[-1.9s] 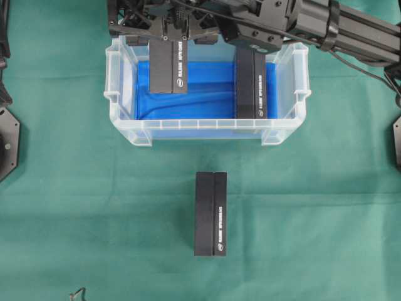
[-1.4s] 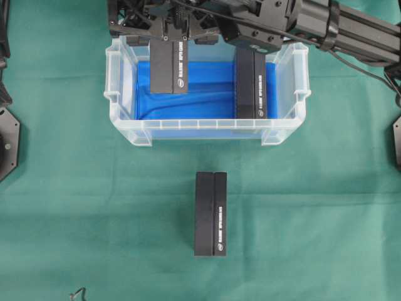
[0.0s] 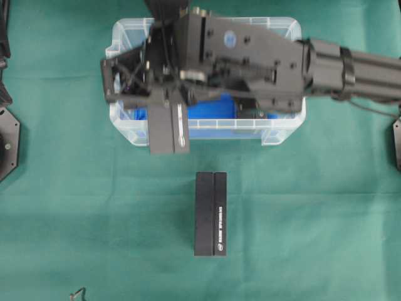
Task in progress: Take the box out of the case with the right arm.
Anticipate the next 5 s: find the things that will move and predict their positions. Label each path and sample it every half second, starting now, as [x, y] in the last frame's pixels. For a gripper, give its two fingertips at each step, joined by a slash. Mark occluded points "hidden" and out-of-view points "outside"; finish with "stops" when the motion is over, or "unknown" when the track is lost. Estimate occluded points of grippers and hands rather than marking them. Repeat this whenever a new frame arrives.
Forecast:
black camera box: [167, 102] [167, 135] [166, 167] [166, 198] [159, 211] [155, 221] [156, 219] [155, 215] [154, 211] stops
robot's right gripper: [140, 87]/[183, 88] [139, 150]/[183, 149] [140, 154]/[184, 153] [141, 184]/[182, 183] [135, 209]/[170, 207] [135, 213]/[168, 212] [136, 213]/[169, 212] [132, 213]/[176, 211] [135, 198]/[181, 197] [146, 189]/[194, 188] [182, 195]/[232, 192]

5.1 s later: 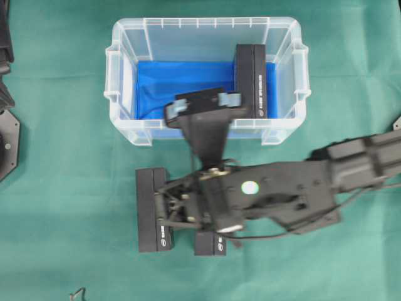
robot's right gripper: [190, 196]/[241, 192] [270, 191]/[321, 191] [364, 173]/outside [364, 144]/outside [365, 69]/outside [368, 53]/outside [356, 56]/outside [311, 55]/[355, 56] [241, 53]/[285, 52] [231, 57]/[275, 55] [232, 56]/[276, 55]

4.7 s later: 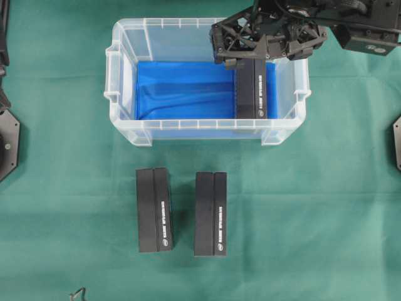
black camera box: [251, 85] [251, 85] [251, 85] [251, 85] [251, 85] [251, 85] [251, 85] [251, 85] [252, 83] [258, 70] [265, 53]
robot's right gripper: [232, 57]/[276, 55] [232, 57]/[276, 55] [232, 57]/[276, 55] [234, 59]/[278, 57] [237, 68]/[277, 67] [229, 77]/[268, 77] [229, 79]/[267, 79] [232, 78]/[262, 79] [234, 77]/[264, 78] [242, 52]/[277, 55] [248, 31]/[287, 34]

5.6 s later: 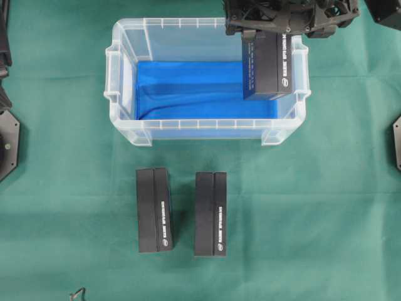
black camera box: [267, 50] [267, 50] [267, 50] [269, 74] [277, 121] [284, 167] [283, 198] [270, 208] [262, 222] [260, 229] [258, 229]
robot's right gripper: [250, 31]/[290, 34] [250, 31]/[290, 33] [250, 32]/[290, 34] [252, 65]/[293, 64] [257, 134]/[299, 132] [272, 180]/[315, 177] [268, 182]/[310, 180] [253, 199]/[290, 197] [247, 216]/[280, 216] [248, 218]/[280, 219] [244, 220]/[277, 221]

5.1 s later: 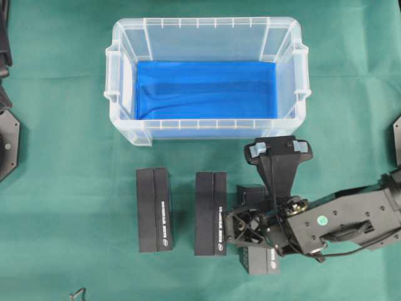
robot's right gripper: [244, 220]/[279, 220] [245, 216]/[290, 218] [250, 211]/[299, 213] [259, 194]/[311, 194] [310, 183]/[362, 186] [349, 177]/[400, 178] [357, 125]/outside [359, 65]/outside [360, 56]/outside stops

